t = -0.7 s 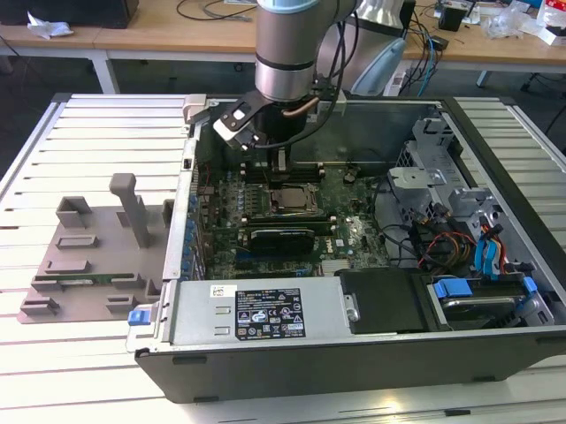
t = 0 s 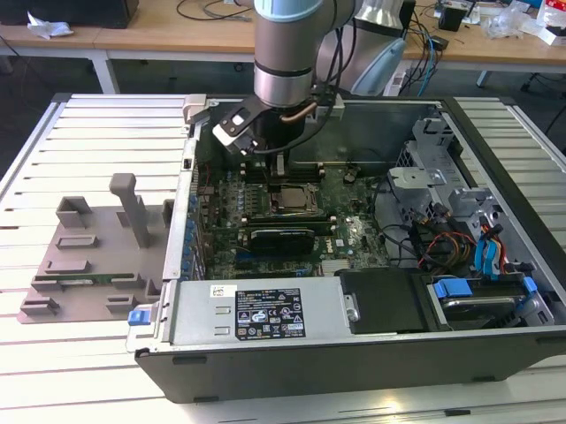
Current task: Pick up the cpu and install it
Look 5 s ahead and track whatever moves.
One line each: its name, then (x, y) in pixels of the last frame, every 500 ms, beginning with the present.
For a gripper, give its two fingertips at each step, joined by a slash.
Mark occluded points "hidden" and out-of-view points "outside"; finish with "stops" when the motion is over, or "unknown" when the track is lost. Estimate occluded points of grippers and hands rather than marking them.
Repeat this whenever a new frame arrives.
gripper: (274, 191)/(274, 191) (278, 194)/(278, 194) (280, 196)/(280, 195) (280, 197)/(280, 196) (282, 197)/(282, 197) (282, 197)/(282, 197) (283, 197)/(283, 197) (285, 197)/(285, 197) (290, 196)/(290, 196) stops

